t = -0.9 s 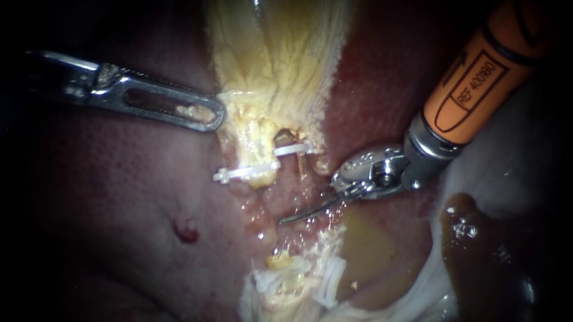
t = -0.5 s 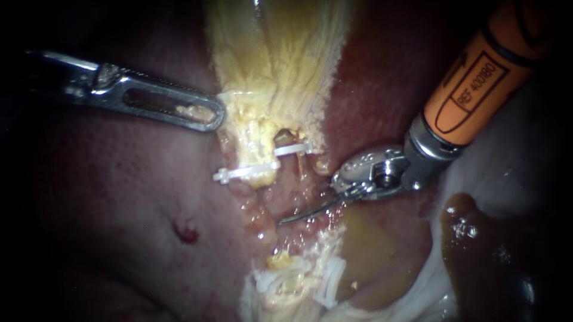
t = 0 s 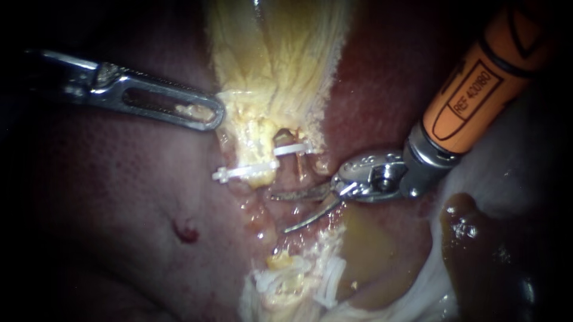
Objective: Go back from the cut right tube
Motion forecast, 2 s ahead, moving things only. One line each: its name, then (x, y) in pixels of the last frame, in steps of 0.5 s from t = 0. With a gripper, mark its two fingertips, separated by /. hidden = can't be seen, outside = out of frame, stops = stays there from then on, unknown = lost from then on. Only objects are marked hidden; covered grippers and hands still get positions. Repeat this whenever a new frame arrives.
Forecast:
yellow gallbladder with clipped tubes: (275, 79) (275, 79) (275, 79) (280, 79) (286, 80)
left gripper: (222, 112)/(220, 116) (224, 111)/(222, 116) (226, 111)/(223, 116) (245, 119)/(242, 124) (270, 130)/(267, 135)
right gripper: (270, 197)/(284, 233) (306, 180)/(315, 222) (342, 163)/(347, 211) (358, 157)/(361, 207) (360, 157)/(364, 207)

